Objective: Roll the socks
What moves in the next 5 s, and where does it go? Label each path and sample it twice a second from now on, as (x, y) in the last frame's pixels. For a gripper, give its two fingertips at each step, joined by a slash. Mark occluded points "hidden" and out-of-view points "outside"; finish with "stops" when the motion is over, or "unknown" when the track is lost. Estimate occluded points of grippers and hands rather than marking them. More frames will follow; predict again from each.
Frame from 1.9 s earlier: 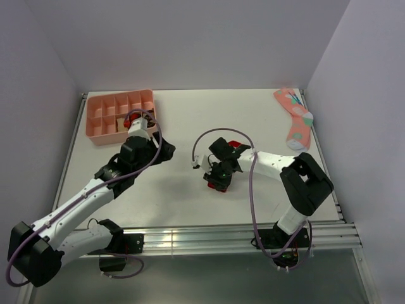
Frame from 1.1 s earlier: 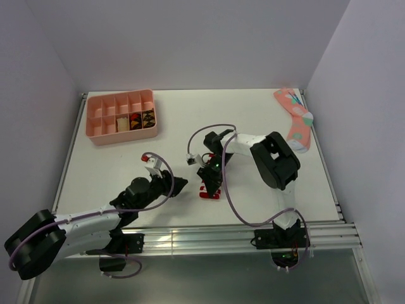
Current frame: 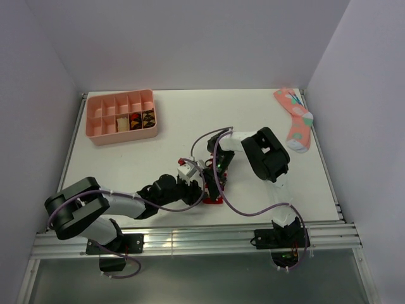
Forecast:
red and white striped socks: (215, 181) (215, 181) (216, 180) (217, 176) (216, 172) (217, 172) (218, 174) (217, 175) stops
robot's left gripper: (201, 189)/(208, 194) (205, 196)/(209, 201) (208, 198)/(208, 198) (209, 198)/(209, 198) (209, 192)/(209, 192) (212, 193)/(212, 193) (209, 195)/(209, 195) (209, 195)/(209, 195) stops
robot's right gripper: (212, 201)/(213, 200) (213, 202)/(214, 201) (213, 202)/(214, 201) (213, 184)/(216, 182) (228, 167)/(231, 164) (235, 187)/(236, 180) (228, 203)/(227, 196) (219, 205)/(218, 198) (217, 208)/(215, 202) (215, 203)/(213, 198) (215, 201)/(213, 195)

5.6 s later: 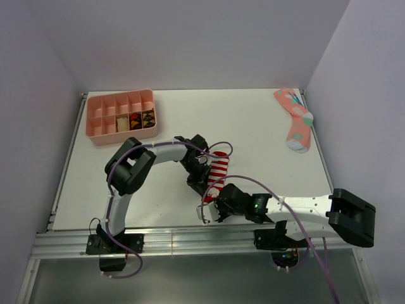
red and white striped socks: (215, 177) (217, 177) (218, 176) (221, 176) (228, 178) (233, 177) (235, 178) (237, 178) (239, 178) stops
robot's left gripper: (206, 198)/(206, 198) (206, 198)/(206, 198) (207, 197)/(207, 197) (209, 188)/(210, 187) (207, 186)/(209, 186) (216, 187)/(220, 190) (228, 192)/(231, 197) (228, 195)/(231, 200) (234, 197)/(235, 197) (238, 196)/(238, 197) (238, 197)/(239, 197)
robot's right gripper: (216, 204)/(215, 198) (214, 203)/(213, 198) (215, 201)/(215, 198) (220, 199)/(219, 196) (229, 201)/(229, 200) (234, 198)/(234, 197) (235, 198)/(235, 197) (235, 198)/(235, 198) (237, 198)/(238, 197) (241, 188)/(243, 185) (248, 170)/(252, 169)

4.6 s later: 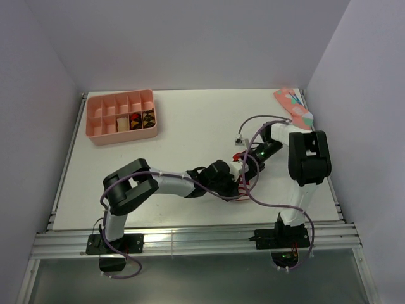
red and white striped socks: (241, 177) (240, 177) (221, 183) (220, 190) (220, 190) (220, 188) (220, 186) stops
robot's left gripper: (238, 196)/(238, 197) (238, 197)/(238, 198) (218, 203)/(218, 203) (222, 210)/(222, 210) (218, 208)/(218, 208) (219, 206)/(219, 206) (220, 204)/(220, 204) stops
robot's right gripper: (243, 182)/(246, 180) (248, 164)/(252, 163) (246, 160)/(251, 159) (243, 174)/(245, 169) (239, 188)/(239, 180) (234, 203)/(232, 194) (227, 212)/(224, 205) (225, 210)/(223, 203) (223, 204)/(222, 196) (224, 205)/(223, 199) (225, 204)/(224, 201)

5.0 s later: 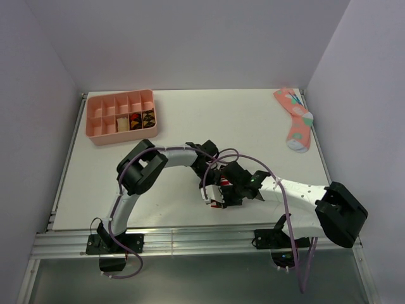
robot's left gripper: (219, 203)/(220, 202) (217, 192)/(221, 190) (208, 174)/(213, 173) (207, 175)/(212, 174) (208, 173)/(213, 172) (211, 173)/(212, 172) (210, 170)/(210, 170) (207, 169)/(207, 169) (202, 166)/(202, 166) (201, 162)/(202, 162) (188, 178)/(192, 177)
robot's right gripper: (225, 204)/(224, 202) (224, 203)/(224, 201) (224, 203)/(224, 201) (224, 203)/(224, 201) (224, 203)/(224, 201) (224, 203)/(224, 201) (224, 203)/(224, 201) (226, 198)/(226, 197) (223, 195)/(223, 194) stops

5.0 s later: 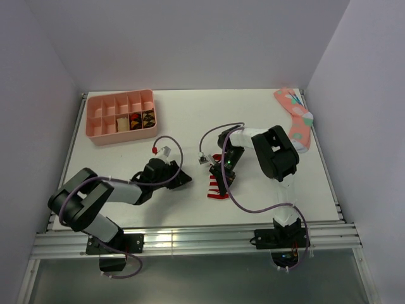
red and white striped socks: (218, 176) (219, 176) (220, 175) (220, 176) (220, 176) (222, 176) (226, 174) (225, 176) (224, 177) stops
robot's left gripper: (188, 179)/(191, 178) (209, 175)/(213, 177) (215, 188)/(218, 191) (215, 188)/(219, 193) (216, 191)/(220, 196) (219, 194)/(220, 197) (225, 193)/(225, 193) (224, 192)/(224, 192) (224, 193)/(224, 193) (221, 196)/(221, 196) (220, 198)/(220, 198)
robot's right gripper: (221, 196)/(222, 195) (222, 196)/(222, 196) (222, 196)/(223, 196) (223, 197)/(223, 196) (223, 197)/(223, 196) (224, 198)/(224, 197) (227, 190)/(230, 187) (238, 167)/(243, 163) (242, 179)/(245, 172) (237, 197)/(238, 187) (231, 203)/(230, 194)

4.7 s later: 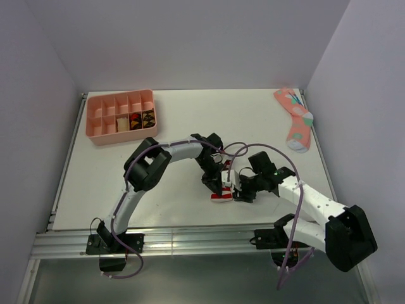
robot's left gripper: (220, 197)/(220, 197) (220, 198)/(220, 198) (220, 198)/(220, 198) (220, 197)/(221, 197) (221, 188)/(222, 188) (221, 181)/(222, 181) (215, 188)/(220, 190) (222, 187)/(227, 191) (227, 192)/(231, 197) (231, 196)/(231, 196) (228, 197)/(228, 197)
robot's right gripper: (234, 200)/(234, 190) (228, 203)/(227, 194) (225, 202)/(225, 197) (226, 201)/(226, 199) (232, 200)/(231, 198) (232, 197)/(231, 196) (233, 199)/(232, 198) (232, 198)/(232, 197) (233, 199)/(233, 198) (232, 199)/(233, 196) (232, 180)/(235, 175)

